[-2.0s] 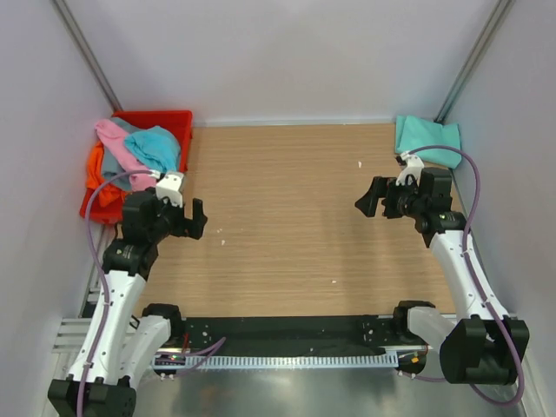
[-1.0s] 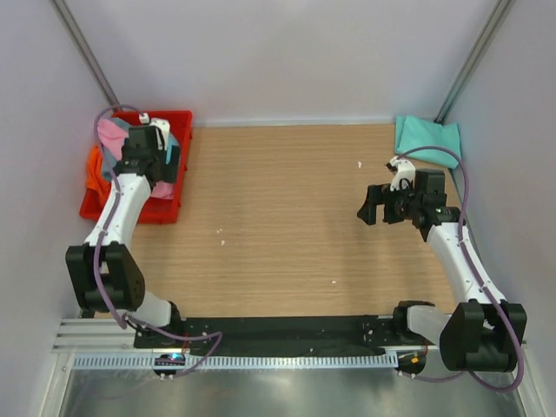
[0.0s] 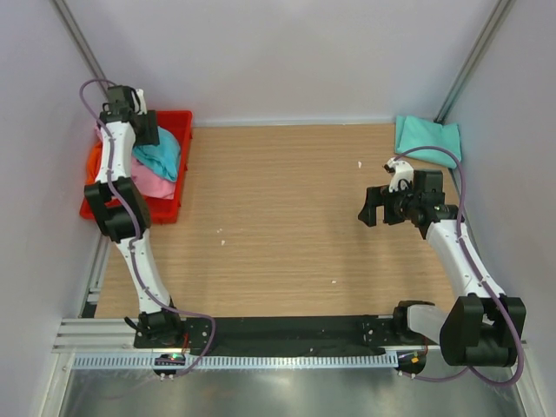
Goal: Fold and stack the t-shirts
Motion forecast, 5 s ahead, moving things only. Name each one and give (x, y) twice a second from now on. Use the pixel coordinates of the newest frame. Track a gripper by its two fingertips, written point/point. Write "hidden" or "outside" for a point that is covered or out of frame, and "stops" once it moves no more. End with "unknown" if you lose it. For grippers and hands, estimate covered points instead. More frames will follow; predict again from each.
turquoise t-shirt: (155, 151) (156, 154) (200, 139) (247, 196) (255, 268) (255, 268) (255, 268) (251, 261) (219, 210) stops
robot's left gripper: (136, 146)/(156, 144) (153, 152)/(153, 152) (192, 105)/(192, 105) (178, 98)/(211, 113) (200, 208)/(223, 215) (199, 241)/(214, 247) (205, 253)/(215, 255) (215, 248)/(215, 248) (228, 132)/(228, 132) (271, 202)/(284, 213) (204, 212)/(218, 214)

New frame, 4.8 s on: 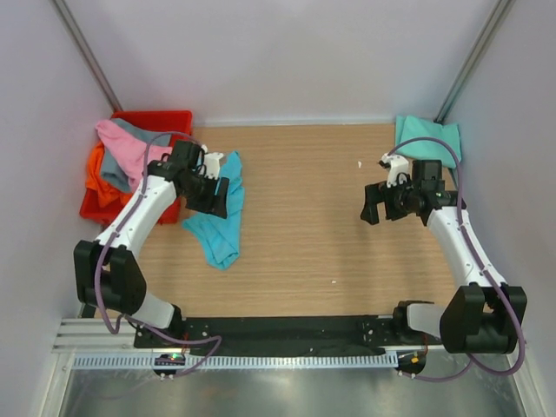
turquoise t-shirt: (218, 208) (218, 208) (218, 208) (218, 208) (209, 187) (246, 185) (276, 202) (277, 208) (324, 190) (302, 242) (302, 255)
robot's left gripper: (212, 212)/(228, 216) (195, 222)/(205, 223) (194, 228)/(203, 229) (196, 231)/(200, 231) (201, 208)/(201, 208) (261, 141)/(261, 141) (295, 134)/(295, 134) (286, 175)/(286, 175) (343, 160)/(343, 160) (258, 159)/(258, 159) (238, 226)/(238, 226)
robot's right gripper: (362, 215)/(386, 207) (361, 218)/(385, 210) (360, 220)/(384, 212) (360, 220)/(384, 212) (360, 220)/(384, 212) (370, 202)/(397, 195) (381, 195)/(411, 190) (379, 198)/(407, 195) (404, 178)/(439, 177) (393, 187)/(425, 187) (361, 212)/(383, 206)

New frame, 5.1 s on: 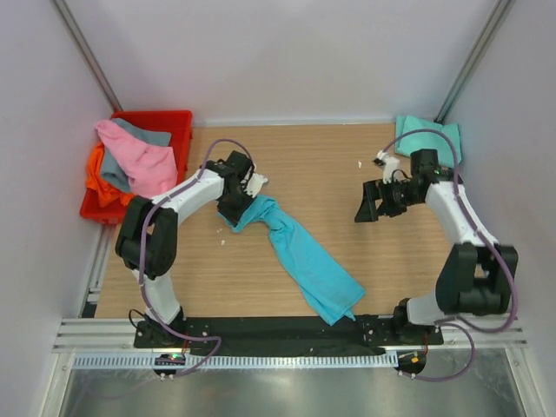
turquoise t-shirt: (303, 256) (303, 256) (303, 256) (302, 256) (299, 255) (306, 229) (303, 215) (310, 219) (314, 222) (314, 222) (310, 219)
robot's left gripper: (237, 225)/(237, 225) (229, 215)/(229, 215) (228, 215)/(228, 215) (225, 212)/(225, 212) (223, 210)/(223, 210) (219, 201)/(219, 201) (219, 197)/(219, 197) (219, 195)/(219, 195) (219, 203)/(219, 203) (219, 202)/(219, 202) (203, 154)/(220, 160)
robot's right gripper: (356, 219)/(375, 213) (359, 254)/(370, 247) (364, 282)/(374, 274) (356, 297)/(363, 292) (350, 289)/(351, 288) (369, 231)/(369, 231) (385, 205)/(385, 205) (383, 237)/(391, 232) (372, 231)/(379, 228) (371, 224)/(380, 221) (371, 224)/(380, 221)

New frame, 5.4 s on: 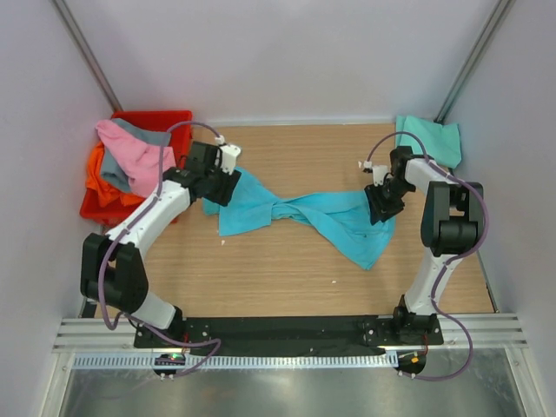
turquoise t-shirt: (306, 216) (308, 215) (308, 215) (308, 215) (311, 215) (318, 216) (319, 220) stops
robot's left gripper: (217, 192)/(231, 199) (223, 236)/(231, 244) (216, 228)/(225, 235) (221, 227)/(224, 228) (223, 229)/(223, 229) (220, 221)/(220, 221) (219, 210)/(219, 210) (221, 216)/(221, 216) stops
robot's right gripper: (371, 224)/(380, 221) (371, 224)/(380, 221) (371, 224)/(380, 221) (371, 224)/(380, 221) (375, 221)/(384, 220) (384, 207)/(394, 207) (388, 198)/(398, 198) (388, 176)/(398, 176) (382, 173)/(391, 173) (377, 175)/(385, 175) (372, 175)/(379, 175)

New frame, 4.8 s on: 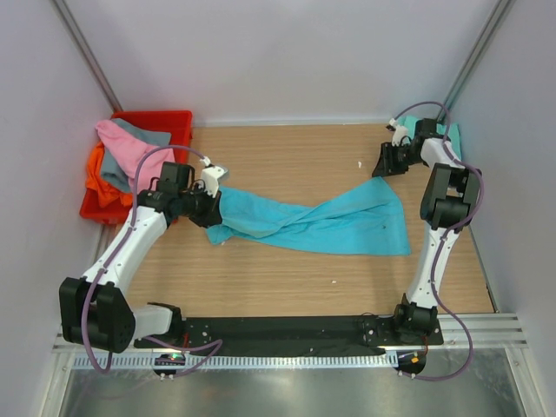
turquoise t-shirt: (321, 221) (321, 221) (321, 221) (320, 219) (312, 203) (301, 166) (306, 183) (314, 204) (319, 200) (313, 202) (306, 205)
robot's left gripper: (222, 220)/(222, 220) (222, 220)/(222, 220) (220, 219)/(220, 219) (219, 218)/(219, 218) (216, 154)/(216, 154) (204, 117)/(204, 117) (166, 99)/(166, 99) (118, 105)/(118, 105) (164, 102)/(164, 102) (130, 100)/(130, 100) (93, 94)/(93, 94)
robot's right gripper: (372, 175)/(378, 175) (372, 177)/(379, 176) (373, 180)/(378, 178) (378, 180)/(378, 180) (407, 146)/(407, 146) (442, 110)/(442, 110) (471, 122)/(471, 122) (511, 128)/(511, 128) (473, 110)/(473, 110) (492, 113)/(492, 113) (517, 121)/(517, 121)

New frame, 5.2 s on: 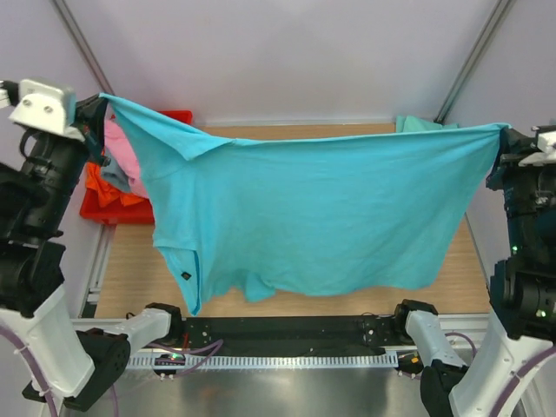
turquoise t-shirt: (304, 206) (302, 226) (302, 229) (303, 219) (304, 214) (304, 217) (304, 222) (304, 227) stops
robot's left gripper: (107, 92)/(107, 92) (209, 142)/(209, 142) (220, 134)/(220, 134) (226, 125)/(226, 125) (231, 134)/(231, 134) (228, 147)/(228, 147) (228, 170)/(228, 170) (225, 175)/(225, 175) (223, 180)/(223, 180) (223, 186)/(223, 186) (222, 188)/(222, 188)
robot's right gripper: (506, 121)/(506, 121) (413, 178)/(413, 178) (398, 168)/(398, 168) (393, 154)/(393, 154) (393, 149)/(393, 149) (397, 152)/(397, 152) (396, 165)/(396, 165) (397, 167)/(397, 167) (398, 176)/(398, 176) (396, 187)/(396, 187) (395, 194)/(395, 194)

